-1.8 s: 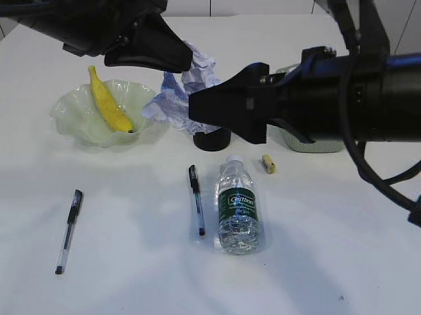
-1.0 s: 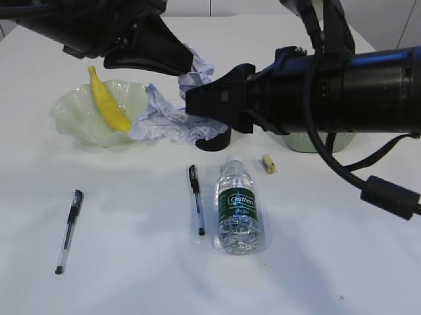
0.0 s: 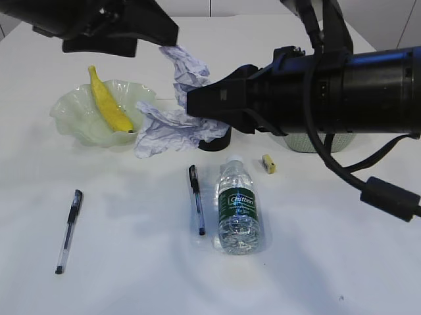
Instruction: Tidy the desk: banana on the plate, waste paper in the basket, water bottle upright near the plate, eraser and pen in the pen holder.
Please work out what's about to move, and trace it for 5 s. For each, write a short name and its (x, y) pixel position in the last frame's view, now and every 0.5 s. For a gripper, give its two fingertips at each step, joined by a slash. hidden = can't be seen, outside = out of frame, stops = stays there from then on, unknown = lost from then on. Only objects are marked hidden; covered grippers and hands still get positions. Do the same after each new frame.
crumpled white paper: (181, 111) (181, 111) (207, 164) (252, 131) (298, 97) (305, 98) (313, 99) (318, 101) (317, 110) (316, 115) (316, 115)
robot's left gripper: (139, 46)/(171, 34) (18, 60)/(45, 53) outside outside outside outside outside outside outside outside outside
robot's right gripper: (188, 107)/(193, 107) (189, 107)/(194, 107) (210, 158)/(215, 157) (279, 145)/(284, 145) (303, 90)/(307, 90) (312, 70)/(316, 70) (317, 76)/(321, 76) (319, 84)/(329, 84) (313, 89)/(335, 89) (318, 83)/(341, 83) (331, 83)/(356, 84)

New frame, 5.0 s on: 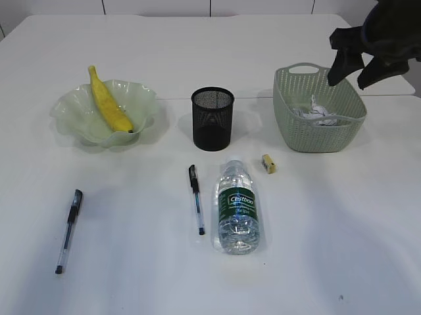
robot's right gripper: (332, 80)/(358, 82) (353, 58)/(382, 63) (309, 113)/(341, 114) (272, 131)/(303, 132) (242, 134)/(270, 135) (231, 150)/(257, 151) (223, 161)/(255, 161) (217, 169)/(251, 169) (217, 181)/(250, 181) (216, 182)/(249, 181) (218, 186)/(246, 185)

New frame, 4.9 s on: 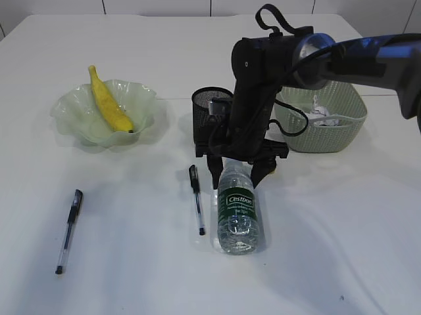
clear water bottle with green label: (237, 207) (240, 206) (243, 190) (283, 208) (324, 185) (337, 150) (308, 115) (261, 91) (203, 75) (178, 67) (175, 63)
robot's right gripper: (216, 186)/(248, 186) (222, 186)/(242, 184) (222, 170)/(242, 166) (247, 182)/(270, 175) (294, 169)/(320, 160) (303, 121)/(330, 112) (284, 91)/(310, 84) (238, 72)/(262, 62) (183, 54)/(205, 43) outside (141, 2)/outside

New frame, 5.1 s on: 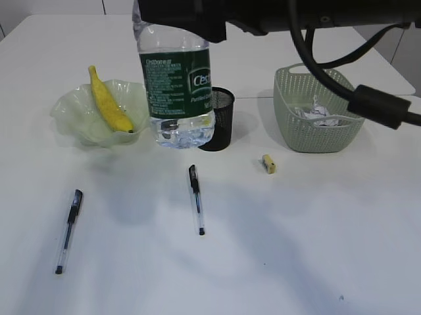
clear water bottle with green label: (175, 62) (182, 54) (189, 45) (174, 42) (152, 50) (137, 64) (135, 64) (132, 62) (125, 57) (117, 53) (96, 47)
robot's left gripper: outside (59, 67)/(83, 72) (112, 64)/(156, 78) (117, 34)/(165, 51) (124, 18)/(176, 35) (130, 28)/(180, 44) (138, 35)/(174, 45) (139, 33)/(172, 44) (128, 29)/(160, 42) (110, 22)/(142, 29) (109, 36)/(140, 39)
robot's right gripper: (142, 2)/outside outside outside outside outside outside outside outside outside (90, 3)/outside (159, 123)/(186, 97)

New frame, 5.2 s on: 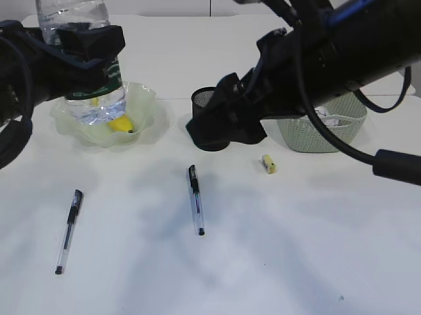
clear water bottle with green label: (82, 43) (81, 43) (82, 36) (112, 83) (133, 107) (140, 123) (144, 141) (137, 137) (134, 136) (134, 137) (130, 139)
robot's left gripper: (85, 31)/(115, 32) (83, 30)/(114, 32) (82, 18)/(112, 19) (124, 81)/(150, 89) (132, 102)/(154, 111) (142, 119)/(163, 127) (143, 135)/(162, 142) (132, 127)/(151, 133) (133, 128)/(154, 134) (132, 130)/(155, 136) (129, 134)/(155, 141)
robot's right gripper: (193, 135)/(223, 114) (332, 118)/(369, 107) (415, 100)/outside (415, 100)/outside (415, 98)/outside stops

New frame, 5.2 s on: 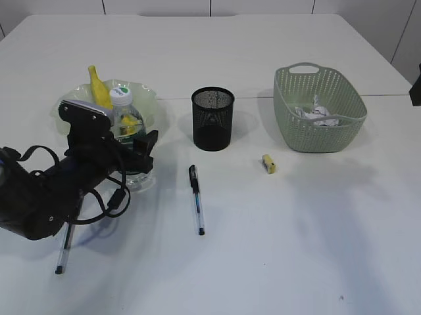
robot's left gripper: (126, 126)/(155, 135) (117, 102)/(148, 111) (101, 50)/(136, 59) (37, 20)/(76, 22) outside outside outside outside outside outside outside
robot's right gripper: (418, 98)/outside (418, 98)/outside (419, 97)/outside (418, 93)/outside (418, 95)/outside (398, 96)/outside (347, 86)/(382, 83) (266, 107)/(295, 101) (260, 143)/(286, 137) (256, 161)/(281, 155) (255, 154)/(277, 148)

